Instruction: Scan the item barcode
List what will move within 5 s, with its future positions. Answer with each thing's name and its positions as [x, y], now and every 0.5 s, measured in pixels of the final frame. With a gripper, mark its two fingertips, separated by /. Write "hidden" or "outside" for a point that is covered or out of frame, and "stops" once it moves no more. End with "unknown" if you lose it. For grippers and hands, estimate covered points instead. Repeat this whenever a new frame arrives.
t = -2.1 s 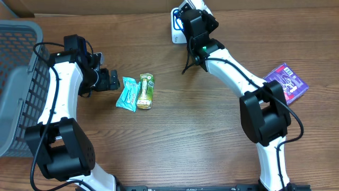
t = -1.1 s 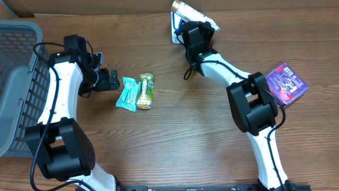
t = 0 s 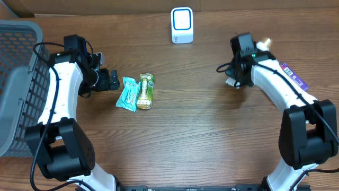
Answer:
white tube with gold cap: [249, 63] [270, 73] [272, 76] stops
green snack packet: [146, 91] [146, 91] [146, 91] [146, 91] [146, 91] [148, 92] [157, 96] [165, 99] [170, 101] stops
purple package: [286, 85] [291, 90] [293, 92] stops
robot's right gripper: [241, 76]/[242, 76] [258, 80]/[265, 86] [233, 58]/[250, 67] [160, 87]/[178, 87] [145, 99]/[161, 96] [150, 101]/[151, 100] [182, 96]/[182, 96] [179, 102]/[189, 91] [165, 105]/[180, 95] [177, 84]/[194, 88] [168, 97]/[184, 104]

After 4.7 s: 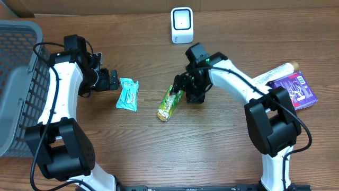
green snack packet: [169, 103] [169, 103] [177, 104] [186, 104] [186, 104] [186, 104] [186, 104] [187, 103] [198, 98] [202, 95] [196, 97]
robot's right gripper: [172, 97]/[189, 103] [168, 98]/[182, 105] [176, 104]/[182, 106] [195, 92]/[203, 89] [190, 98]/[204, 97] [183, 101]/[201, 101] [190, 114]/[205, 119] [189, 115]/[196, 118] [206, 114]/[206, 114] [207, 104]/[207, 104] [199, 105]/[199, 105]

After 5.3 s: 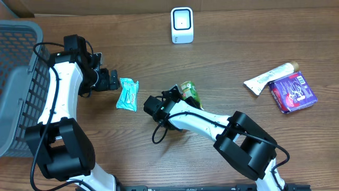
green snack packet: [192, 98] [190, 100] [188, 100] [188, 100] [189, 100] hidden [201, 95] [196, 100] [192, 103] stops
robot's right gripper: [193, 110]/[201, 103] [184, 110]/[198, 103] [189, 106]/[206, 105] [190, 116]/[197, 115] [197, 114]/[198, 114] [210, 101]/[211, 101] [210, 105]/[212, 103] [202, 114]/[213, 103] [188, 98]/[211, 86] [196, 111]/[214, 100] [195, 116]/[207, 109]

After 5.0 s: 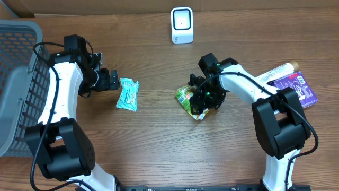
green snack packet: [192, 103] [189, 101] [177, 80] [180, 69] [185, 59] [196, 3] [186, 6] [192, 11] [192, 13] [197, 28] [210, 50]
robot's right gripper: [195, 116]/[207, 109] [197, 113]/[198, 113] [183, 94]/[183, 94] [191, 76]/[191, 76] [191, 74]/[191, 74] [204, 32]/[204, 32] [199, 19]/[199, 19] [203, 20]/[203, 20] [204, 22]/[204, 22] [199, 37]/[199, 37] [225, 78]/[225, 78]

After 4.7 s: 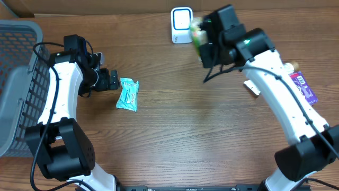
green snack packet: [199, 38] [217, 58] [235, 78] [243, 85] stops
teal packet: [128, 95] [128, 95] [128, 95] [128, 95] [128, 95] [128, 95] [131, 93] [141, 95] [157, 112] [157, 114] hidden
robot's right gripper: [208, 56]/[208, 56] [231, 87]/[231, 87] [238, 98]/[251, 101] [200, 66]/[224, 69] [139, 90]/[160, 86] [125, 89]/[145, 79] [128, 91]/[147, 80] [145, 83]/[165, 72] [170, 91]/[191, 79] [162, 102]/[179, 85] [161, 123]/[169, 104]

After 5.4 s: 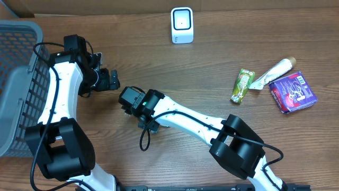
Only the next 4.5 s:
teal packet: hidden hidden hidden [158, 107] [163, 100] [170, 96] [182, 91] [189, 88] [203, 82] [197, 86]
robot's right gripper: [155, 125]/[160, 108] [160, 123]/[163, 111] [162, 116]/[162, 114] [162, 116]/[163, 115] [168, 93]/[168, 93] [172, 99]/[174, 99] [181, 95]/[189, 94] [191, 90]/[191, 90] [211, 82]/[213, 83] [202, 90]/[202, 90]

